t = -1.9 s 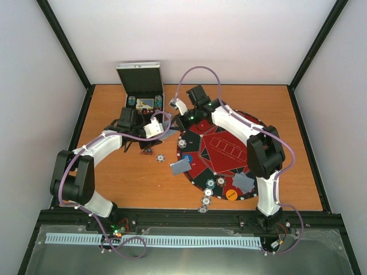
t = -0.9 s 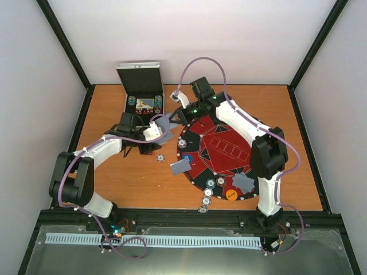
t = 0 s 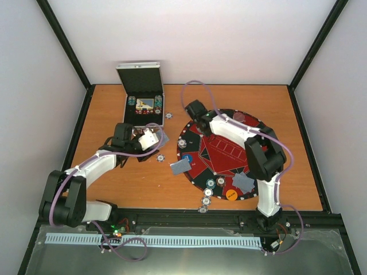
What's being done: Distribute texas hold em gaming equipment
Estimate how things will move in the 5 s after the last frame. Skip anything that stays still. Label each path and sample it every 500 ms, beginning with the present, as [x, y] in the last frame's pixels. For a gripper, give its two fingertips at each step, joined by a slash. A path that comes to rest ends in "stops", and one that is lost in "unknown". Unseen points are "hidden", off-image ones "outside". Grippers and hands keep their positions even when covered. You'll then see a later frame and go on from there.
red pip playing card: hidden [204, 144] [203, 147] [203, 145] [206, 143] [209, 140] stops
red court playing card: [158, 138] [158, 138] [158, 138] [158, 138] [158, 138] [158, 138] [158, 138] [158, 138] [162, 135] [177, 117] hidden
robot's right gripper: [213, 122]/[214, 122] [210, 139]/[210, 139] [208, 143]/[208, 142] [207, 144]/[210, 139] [197, 144]/[209, 128] [167, 128]/[172, 122] [163, 134]/[166, 131] [162, 135]/[164, 134] [164, 133]/[164, 133] [191, 108]/[191, 108] [233, 126]/[233, 126]

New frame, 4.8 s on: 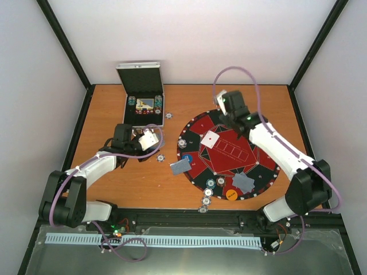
red court playing card: hidden hidden [219, 154] [219, 156] [217, 155] [217, 155] [217, 153] [221, 148] [222, 145] stops
robot's right gripper: [232, 110]/[232, 110] [229, 134]/[229, 133] [222, 146]/[222, 145] [220, 152]/[221, 151] [219, 150]/[219, 150] [218, 151]/[219, 150] [214, 155]/[218, 146] [178, 125]/[189, 113] [159, 138]/[167, 131] [161, 140]/[167, 134] [162, 138]/[163, 137]

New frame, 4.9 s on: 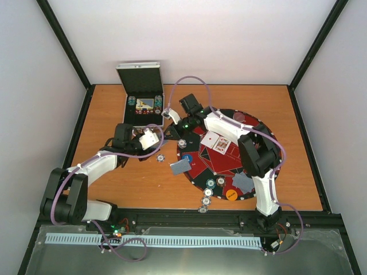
black pip playing card: [158, 140] [161, 135] [166, 128] [202, 116] [225, 133] [230, 159] [228, 161] [228, 161] [226, 158] [229, 154] [235, 150]
robot's right gripper: [162, 138]/[164, 136] [163, 138]/[164, 138] [169, 127]/[170, 127] [195, 109]/[195, 108] [246, 134]/[246, 134] [238, 154]/[238, 153] [233, 158]/[233, 157] [232, 155]/[232, 155] [228, 157]/[231, 150] [213, 145]/[225, 131] [172, 126]/[179, 118]

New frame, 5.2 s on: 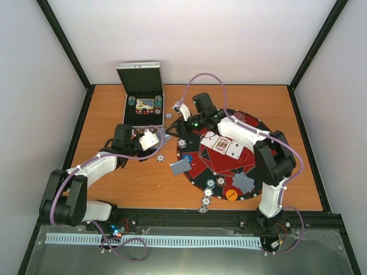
blue-backed playing card: [161, 137] [161, 137] [161, 136] [172, 123] [204, 129] [240, 152] [232, 147] [193, 130] [166, 133] [161, 134] [160, 135]
robot's right gripper: [166, 132]/[172, 127] [165, 134]/[167, 131] [165, 134]/[166, 134] [174, 123]/[174, 123] [222, 112]/[222, 112] [248, 150]/[248, 149] [245, 150]/[245, 150] [185, 127]/[185, 127] [170, 128]/[171, 128] [166, 131]/[166, 131] [164, 134]/[166, 131]

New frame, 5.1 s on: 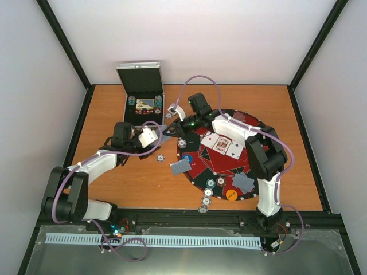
deck of blue-backed cards: [155, 140] [156, 138] [157, 137] [160, 135] [170, 128] [184, 124] [187, 125] [188, 126] [188, 125] [190, 124] [195, 122]
blue-backed playing card: [160, 135] [159, 135] [158, 135] [161, 133] [170, 126] [184, 123] [187, 124] [188, 125] [188, 124] [190, 123] [195, 121]
black and red triangular marker: hidden hidden hidden hidden [147, 151] [147, 151] [147, 151] [148, 149] [148, 149] [148, 148] [154, 145]
robot's left gripper: [155, 138]/[160, 147] [155, 136]/[160, 146] [155, 135]/[160, 144] [152, 131]/[161, 147] [149, 135]/[155, 153] [149, 138]/[150, 155] [148, 139]/[147, 154] [150, 140]/[149, 153] [150, 141]/[149, 154] [150, 142]/[149, 153] [155, 134]/[154, 145]
robot's right gripper: [163, 134]/[166, 131] [156, 137]/[160, 133] [155, 137]/[157, 135] [156, 136]/[156, 136] [172, 124]/[173, 124] [187, 122]/[188, 122] [190, 123]/[191, 122] [190, 124]/[191, 123] [191, 123]/[192, 123] [193, 123]/[193, 122] [195, 121]/[195, 121]

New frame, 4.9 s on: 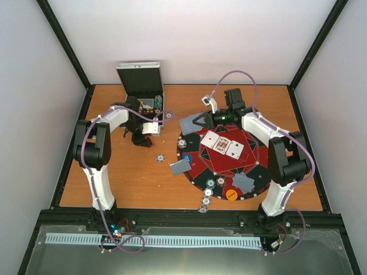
deck of blue-backed cards: [191, 124] [208, 116] [218, 118] [220, 116] [215, 116] [195, 122] [184, 126] [180, 126] [180, 125] [179, 126] [177, 127]
blue-backed playing card: [191, 123] [208, 116] [218, 117] [220, 116] [215, 116] [195, 122] [184, 126] [180, 125] [180, 125] [179, 126] [177, 127]
black and red triangular marker: [147, 143] [171, 152] [193, 169] [197, 170] stops
robot's left gripper: [151, 136]/[150, 147] [175, 146]/[172, 157] [200, 164]/[194, 175] [207, 158]/[199, 174] [201, 144]/[192, 165] [179, 118]/[184, 140] [176, 115]/[181, 137] [176, 117]/[180, 134] [176, 120]/[179, 133] [177, 122]/[179, 134] [176, 124]/[178, 136]
robot's right gripper: [194, 122]/[194, 121] [210, 115]/[211, 115] [220, 117]/[221, 116] [223, 115]/[224, 114] [222, 114]/[223, 114] [197, 121]/[198, 121] [181, 125]/[182, 125] [178, 124]/[179, 123] [178, 124]/[179, 124] [177, 127]/[180, 126] [176, 127]/[181, 125]

